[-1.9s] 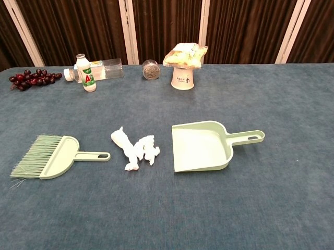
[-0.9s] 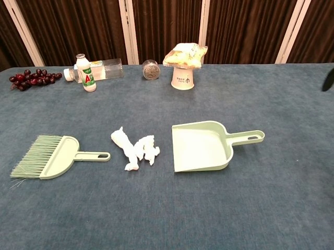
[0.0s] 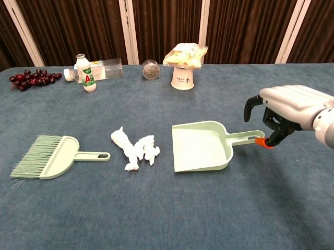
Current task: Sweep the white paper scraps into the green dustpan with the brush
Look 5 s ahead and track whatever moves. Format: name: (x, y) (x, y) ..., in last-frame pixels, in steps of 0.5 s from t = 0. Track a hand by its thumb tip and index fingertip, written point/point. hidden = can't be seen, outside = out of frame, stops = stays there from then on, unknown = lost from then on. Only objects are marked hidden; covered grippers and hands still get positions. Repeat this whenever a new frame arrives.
green dustpan: (208, 145) (208, 145) (207, 144) (205, 142) (202, 141) (200, 138) stops
green hand brush: (54, 157) (54, 157) (54, 157) (54, 157) (54, 157) (54, 157) (54, 157) (54, 157) (54, 157) (53, 158) (58, 152)
left robot hand: outside outside outside outside (18, 118)/(34, 87) (57, 144)/(72, 119) (71, 153)/(85, 132) (76, 158)/(88, 141) (80, 163)/(89, 149) (82, 164)/(88, 152) (84, 156)/(88, 145)
right robot hand: (256, 140)/(246, 121) (255, 145)/(248, 128) (253, 145)/(249, 131) (249, 144)/(248, 131) (247, 141)/(245, 127) (244, 137)/(242, 124) stops

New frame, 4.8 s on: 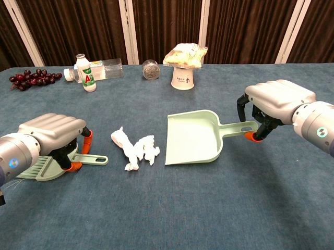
green dustpan: (200, 136) (199, 139) (195, 141) (193, 142) (193, 142) (194, 142) (192, 144) (191, 145) (193, 145) stops
green hand brush: (52, 158) (67, 142) (85, 133) (100, 134) (120, 136) (133, 135) (165, 123) (186, 94) (176, 73) (162, 91) (159, 128)
long white paper scrap: (126, 148) (126, 148) (126, 148) (126, 148) (126, 148) (129, 151) (158, 146) (170, 146) (163, 153) (163, 156) (163, 160)
crumpled white paper scrap: (147, 149) (147, 149) (147, 149) (147, 149) (147, 149) (148, 149) (178, 143) (195, 141) (194, 145) stops
left robot hand: (81, 165)/(85, 154) (89, 144)/(92, 133) (100, 130)/(103, 116) (114, 127)/(116, 114) (134, 126)/(134, 113) (148, 122)/(145, 109) (175, 109)/(172, 97) (196, 80)/(189, 66) (184, 57)/(178, 43) (170, 74)/(165, 59) (168, 115)/(165, 101)
right robot hand: (245, 134)/(243, 121) (243, 137)/(240, 124) (240, 136)/(237, 124) (238, 134)/(234, 122) (238, 133)/(234, 121) (239, 134)/(235, 121) (237, 136)/(233, 123) (237, 136)/(233, 123) (238, 137)/(234, 124) stops

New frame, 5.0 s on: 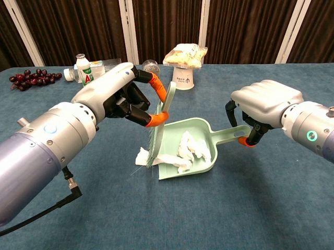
green dustpan: (193, 147) (193, 149) (192, 150) (194, 151) (193, 150) (196, 149) (199, 151) (202, 153) stops
green hand brush: (159, 128) (156, 108) (132, 120) (147, 133) (184, 122) (188, 104) (168, 84) (134, 80) (116, 81) (88, 109) (60, 130)
long white paper scrap: (163, 160) (163, 159) (163, 160) (168, 161) (194, 151) (195, 150) (184, 156) (186, 157) stops
crumpled white paper scrap: (194, 147) (195, 149) (193, 150) (195, 151) (196, 139) (197, 139) (197, 142) (200, 146) stops
left robot hand: (168, 115)/(165, 101) (163, 95)/(159, 80) (139, 108)/(138, 93) (155, 122)/(153, 107) (192, 111)/(188, 96) (199, 93)/(195, 77) (176, 73)/(172, 57) (140, 68)/(138, 53) (120, 71)/(121, 54) (90, 101)/(96, 86) (58, 120)/(67, 108)
right robot hand: (239, 140)/(234, 127) (239, 141)/(235, 128) (238, 142)/(234, 130) (239, 143)/(235, 131) (239, 143)/(235, 130) (242, 142)/(238, 130) (245, 144)/(239, 131) (249, 149)/(238, 127) (259, 143)/(235, 101) (277, 126)/(251, 81) (277, 122)/(252, 77)

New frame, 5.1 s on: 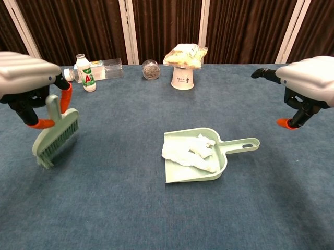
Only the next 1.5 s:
green hand brush: (56, 133) (75, 148) (82, 153) (82, 154)
left robot hand: (54, 123)/(63, 111) (35, 124)/(74, 73) (27, 118)/(58, 55) outside
right robot hand: (277, 121)/(252, 76) (275, 122)/(250, 77) (278, 121)/(252, 73) (330, 113)/(311, 65)

